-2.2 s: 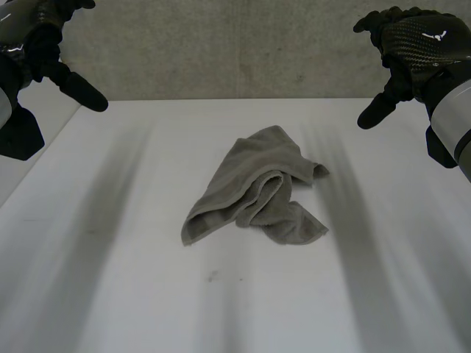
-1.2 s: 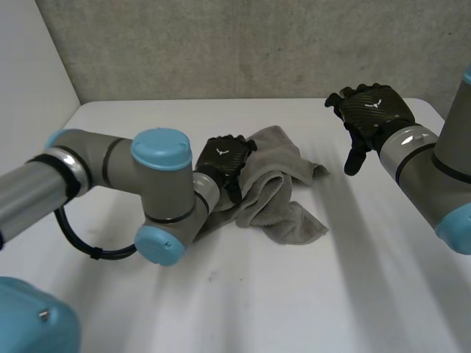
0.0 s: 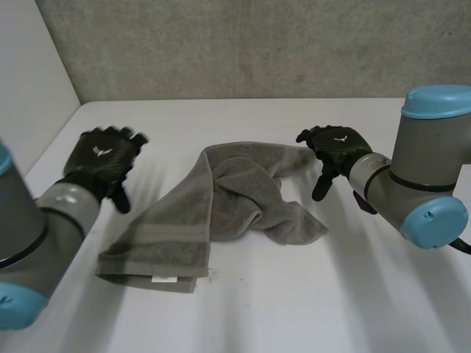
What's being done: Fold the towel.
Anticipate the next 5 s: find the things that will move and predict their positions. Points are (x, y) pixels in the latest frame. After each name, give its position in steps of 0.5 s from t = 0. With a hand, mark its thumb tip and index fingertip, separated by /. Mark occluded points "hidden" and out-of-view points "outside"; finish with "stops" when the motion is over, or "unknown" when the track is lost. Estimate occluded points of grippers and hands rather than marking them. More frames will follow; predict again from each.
gray towel: (212, 213) (215, 218) (232, 240) (240, 254) (239, 254) (239, 253) (236, 129) (227, 108) (215, 213) (215, 213) (225, 166)
left hand: (125, 210)/(146, 140) (195, 204)/(198, 163) (212, 218)/(206, 173) (231, 242)/(227, 191) (222, 234)/(220, 196) (214, 227)/(214, 200) (197, 116)/(205, 88) (186, 125)/(202, 82) (183, 259)/(202, 199) (168, 279)/(174, 234) (142, 190)/(148, 156)
right hand: (316, 198)/(298, 140) (281, 227)/(267, 188) (312, 262)/(288, 229) (337, 258)/(304, 196) (320, 242)/(298, 196) (303, 226)/(293, 196) (326, 103)/(318, 84) (340, 106)/(326, 84) (331, 240)/(311, 208) (330, 239)/(311, 208) (354, 166)/(339, 141)

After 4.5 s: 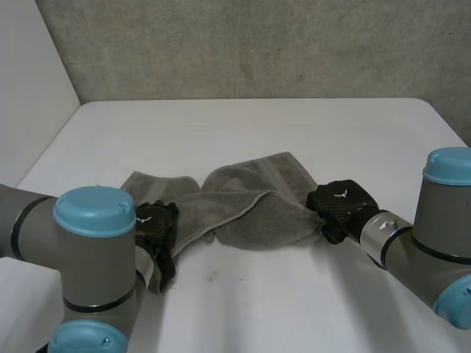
gray towel: (215, 213) (225, 166) (235, 118) (244, 71) (249, 192) (258, 188) (258, 188) (262, 194) (266, 201) (268, 205) (267, 205)
left hand: (168, 279)/(174, 234) (142, 190)/(148, 156) (116, 101)/(122, 79) (90, 12)/(96, 1) (124, 242)/(139, 224) (110, 233)/(126, 213) (110, 232)/(126, 211) (110, 234)/(125, 213) (108, 225)/(123, 205) (108, 210)/(121, 192) (111, 210)/(125, 191)
right hand: (330, 239)/(311, 208) (354, 166)/(339, 141) (379, 93)/(368, 73) (403, 21)/(396, 6) (372, 238)/(347, 213) (395, 240)/(377, 205) (403, 236)/(383, 193) (393, 225)/(372, 178) (383, 244)/(360, 191) (377, 292)/(353, 238) (379, 295)/(358, 256)

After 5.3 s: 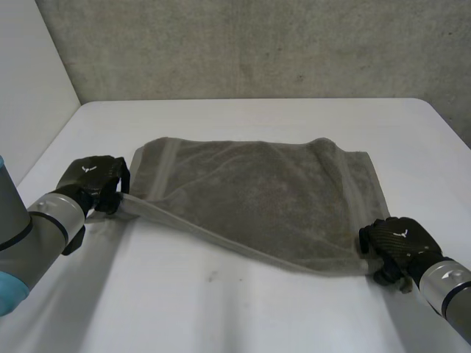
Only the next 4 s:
gray towel: (265, 203) (260, 197) (268, 222) (268, 221) (268, 206) (268, 210) (277, 212) (321, 218) (347, 222)
left hand: (112, 211)/(125, 193) (108, 226)/(123, 207) (99, 269)/(117, 250) (123, 205)/(137, 190) (148, 172)/(161, 149) (150, 188)/(167, 130) (139, 232)/(156, 164) (139, 231)/(154, 163) (139, 231)/(152, 163)
right hand: (380, 279)/(364, 252) (407, 254)/(390, 229) (449, 263)/(421, 240) (419, 218)/(396, 194) (396, 183)/(378, 153) (400, 195)/(379, 145) (408, 248)/(392, 215) outside outside

